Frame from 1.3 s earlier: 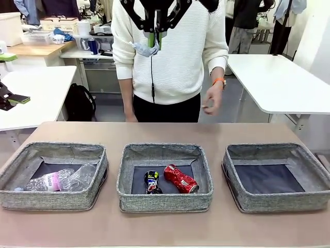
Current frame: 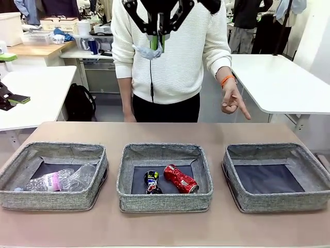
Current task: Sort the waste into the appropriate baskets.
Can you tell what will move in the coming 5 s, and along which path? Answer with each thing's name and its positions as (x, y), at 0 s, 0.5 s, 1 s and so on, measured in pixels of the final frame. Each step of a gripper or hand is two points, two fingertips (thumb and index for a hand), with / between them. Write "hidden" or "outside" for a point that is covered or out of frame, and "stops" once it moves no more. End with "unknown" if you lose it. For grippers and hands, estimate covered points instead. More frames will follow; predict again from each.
crumpled white paper: (149, 52) (228, 107) (262, 141) (262, 157) (261, 163) (259, 188) stops
hand on the left: (136, 129)/(133, 138) (137, 129)/(133, 138) (137, 129)/(133, 138) (137, 129)/(133, 138) (136, 129)/(133, 138) (136, 129)/(132, 138) (134, 129)/(131, 138) (131, 129)/(128, 139) (127, 130)/(124, 140) (123, 131)/(120, 140) (124, 131)/(121, 140)
hand on the right: (224, 105)/(250, 119) (225, 105)/(250, 118) (225, 106)/(250, 119) (225, 106)/(249, 120) (224, 107)/(248, 121) (223, 107)/(247, 122) (215, 107)/(219, 114) (206, 112)/(205, 117) (198, 120)/(199, 127) (189, 128)/(193, 137) (187, 131)/(192, 140)
robot's right gripper: (162, 52)/(158, 52) (247, 97)/(244, 98) (273, 146)/(270, 147) (273, 160)/(270, 161) (277, 159)/(259, 162) (282, 155)/(254, 160) (278, 152)/(248, 156) (271, 152)/(241, 152) (232, 133)/(208, 115) (223, 104)/(221, 65) (264, 102)/(263, 65)

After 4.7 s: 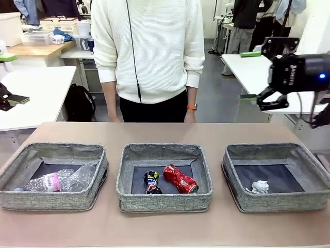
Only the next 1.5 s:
hand on the left: (122, 131)/(118, 141) (126, 131)/(123, 140) (131, 130)/(127, 139) (135, 130)/(131, 139)
robot's right gripper: (239, 95)/(240, 56) (261, 101)/(261, 63) (255, 98)/(256, 60) (256, 98)/(256, 60)

